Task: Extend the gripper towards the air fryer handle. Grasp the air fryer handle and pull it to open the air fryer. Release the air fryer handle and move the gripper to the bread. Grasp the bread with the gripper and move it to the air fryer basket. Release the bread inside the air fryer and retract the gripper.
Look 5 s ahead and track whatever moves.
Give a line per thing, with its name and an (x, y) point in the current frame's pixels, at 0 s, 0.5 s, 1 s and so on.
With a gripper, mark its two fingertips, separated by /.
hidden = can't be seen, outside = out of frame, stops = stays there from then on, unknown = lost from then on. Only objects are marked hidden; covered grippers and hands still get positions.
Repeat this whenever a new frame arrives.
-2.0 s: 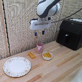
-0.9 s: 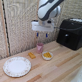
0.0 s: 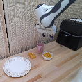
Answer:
gripper: (51, 37)/(45, 36) (54, 37)/(48, 35) (58, 36)/(52, 34) (63, 36)/(57, 34) (66, 38)/(60, 36) (67, 38)/(62, 36) (69, 38)/(63, 36) (68, 39)/(63, 37) (68, 39)/(65, 38) (68, 40)/(65, 39) (66, 41)/(63, 40)

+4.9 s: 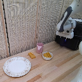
black air fryer basket: (68, 39) (67, 40) (66, 40) (66, 41) (66, 41) (65, 42) (64, 43) stops
gripper: (66, 41)/(63, 40) (64, 41)/(61, 40) (62, 41)/(60, 40) (62, 41)/(60, 41) (62, 42)/(60, 41) (60, 44)/(58, 43) (58, 45)/(56, 44) (58, 46)/(55, 45) (59, 43)/(53, 42) (57, 34)/(51, 34) (53, 33)/(47, 32)

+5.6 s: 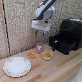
golden bread piece: (32, 55) (32, 55) (32, 55) (32, 55) (32, 55) (32, 55) (32, 55) (32, 56) (32, 56) (30, 51) (30, 41)
gripper: (44, 35)/(37, 34) (36, 38)/(29, 37) (33, 42)/(26, 41) (33, 45)/(26, 46) (34, 50)/(26, 51) (35, 51)/(28, 53) (36, 54)/(29, 56) (36, 55)/(29, 58) (34, 56)/(30, 58) (33, 52)/(28, 54) (32, 42)/(28, 43)

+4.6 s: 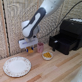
golden bread piece: (30, 50) (30, 39) (32, 33) (36, 30) (43, 30) (49, 31) (56, 32) (60, 34) (62, 37) (62, 38) (62, 40)
gripper: (32, 50)/(28, 52) (33, 40)/(28, 41) (35, 34)/(29, 34) (39, 31)/(34, 31) (46, 30)/(41, 30) (51, 31)/(47, 31) (57, 33)/(53, 32) (63, 34)/(60, 33) (65, 37)/(61, 37) (63, 40)/(59, 39) (63, 43)/(59, 42)

